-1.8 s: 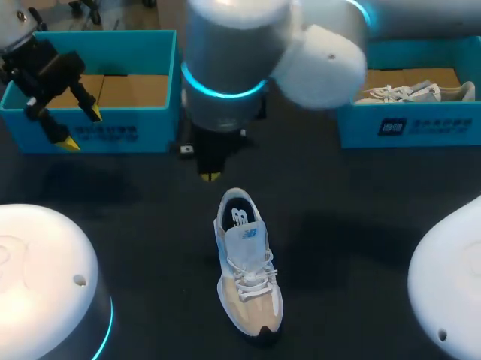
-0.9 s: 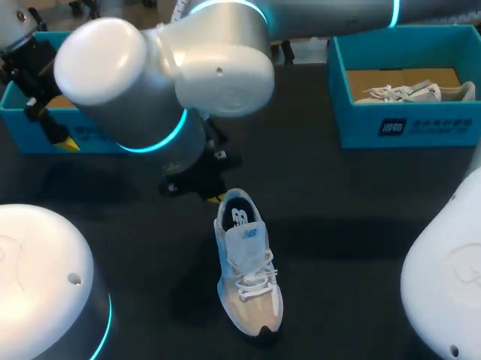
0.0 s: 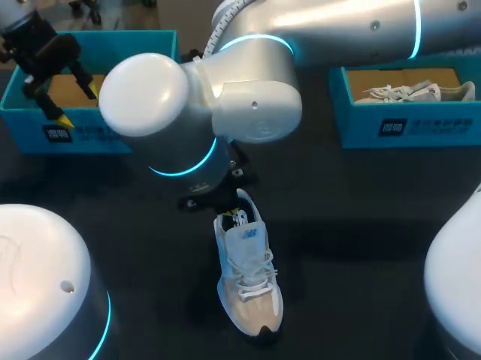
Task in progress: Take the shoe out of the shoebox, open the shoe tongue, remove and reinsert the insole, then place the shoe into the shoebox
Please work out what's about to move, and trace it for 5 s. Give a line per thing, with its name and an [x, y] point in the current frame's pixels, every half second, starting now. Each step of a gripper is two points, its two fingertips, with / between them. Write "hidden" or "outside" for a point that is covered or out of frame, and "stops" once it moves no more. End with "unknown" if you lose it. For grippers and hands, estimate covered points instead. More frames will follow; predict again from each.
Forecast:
robot's right gripper: [232, 212]/[232, 212] [237, 218]/[237, 218] [244, 224]/[244, 224] [247, 235]/[247, 235] [251, 234]/[251, 234] [251, 243]/[251, 243] [253, 230]/[253, 230] [254, 229]/[254, 229] [248, 236]/[248, 236] [245, 232]/[245, 232] [250, 224]/[250, 224]

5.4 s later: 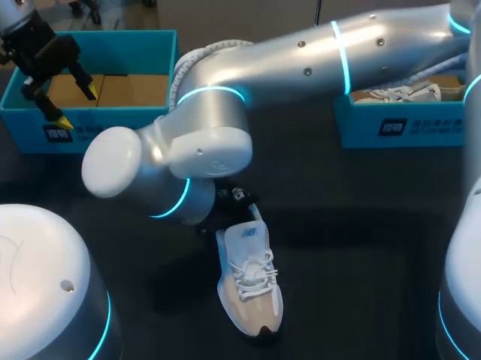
robot's right gripper: [253, 227]/[253, 227] [244, 235]/[244, 235] [250, 220]/[250, 220] [257, 229]/[257, 229] [246, 234]/[246, 234] [247, 227]/[247, 227] [247, 237]/[247, 237] [244, 235]/[244, 235] [249, 232]/[250, 231] [234, 242]/[262, 230] [225, 246]/[264, 228]

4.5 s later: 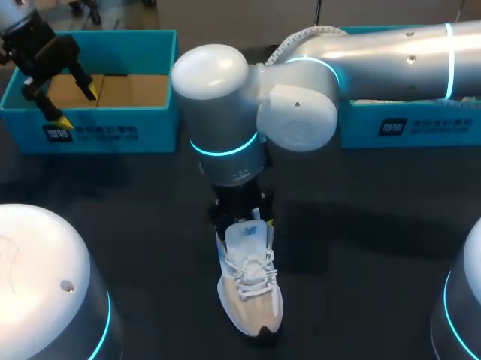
robot's right gripper: [234, 242]/[262, 230] [225, 246]/[264, 228] [226, 242]/[265, 225] [226, 248]/[266, 231] [224, 244]/[266, 227] [220, 266]/[266, 249] [237, 258]/[255, 252] [244, 251]/[259, 246] [240, 258]/[255, 253] [239, 249]/[254, 245] [235, 240]/[250, 233]

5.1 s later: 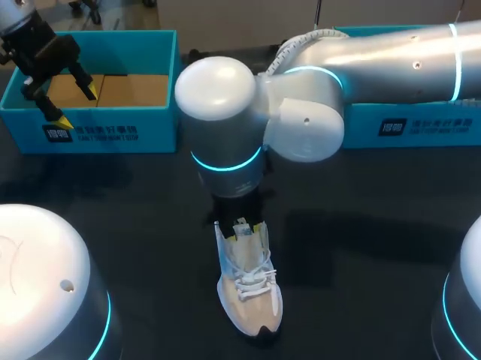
white and beige sneaker: [248, 265] [248, 265] [248, 265] [248, 265] [248, 265] [248, 265] [248, 265] [248, 265] [248, 262] [256, 250] [284, 212]
robot's right gripper: [235, 239]/[251, 232] [219, 222]/[246, 191] [215, 221]/[227, 180] [228, 212]/[231, 173] [225, 211]/[225, 174] [231, 213]/[229, 178] [236, 214]/[230, 179] [240, 217]/[234, 186] [236, 206]/[235, 198] [248, 191]/[248, 186] [275, 148]/[274, 142]

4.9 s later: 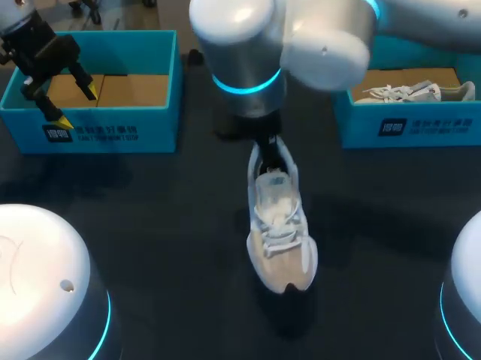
white and beige sneaker: [280, 216] [298, 195] [315, 175] [351, 146] [381, 115] [395, 81] [416, 56] [437, 31] [445, 17] [444, 11] [444, 4]
robot's left gripper: [93, 101]/[72, 127] [93, 101]/[72, 127] [84, 97]/[68, 122] [58, 90]/[59, 113] [29, 90]/[45, 111] [10, 89]/[40, 102] [7, 89]/[37, 101] outside/[31, 85] outside/[23, 83] stops
robot's right gripper: [271, 156]/[271, 150] [282, 140]/[282, 134] [301, 122]/[300, 116] [335, 87]/[334, 81] [365, 59]/[364, 53] [382, 29]/[381, 23] [384, 25]/[383, 20] outside outside outside outside

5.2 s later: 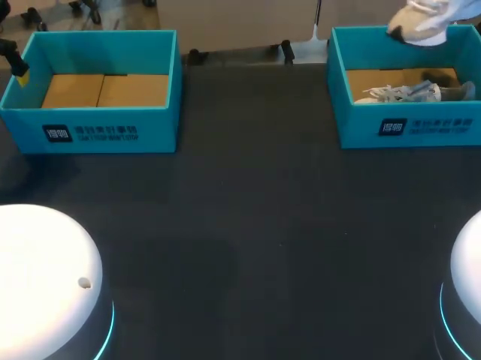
white and beige sneaker: [443, 2] [433, 1] [422, 0] [418, 6] [416, 18] [415, 25] [414, 35] [413, 45] [411, 49] [410, 56] [408, 61]
robot's right gripper: outside outside outside outside [476, 17]/outside [474, 26]/[479, 25] [472, 41]/[478, 40] [469, 42]/[475, 41] [466, 45]/[472, 44] [464, 52]/[469, 51] [460, 60]/[466, 59]

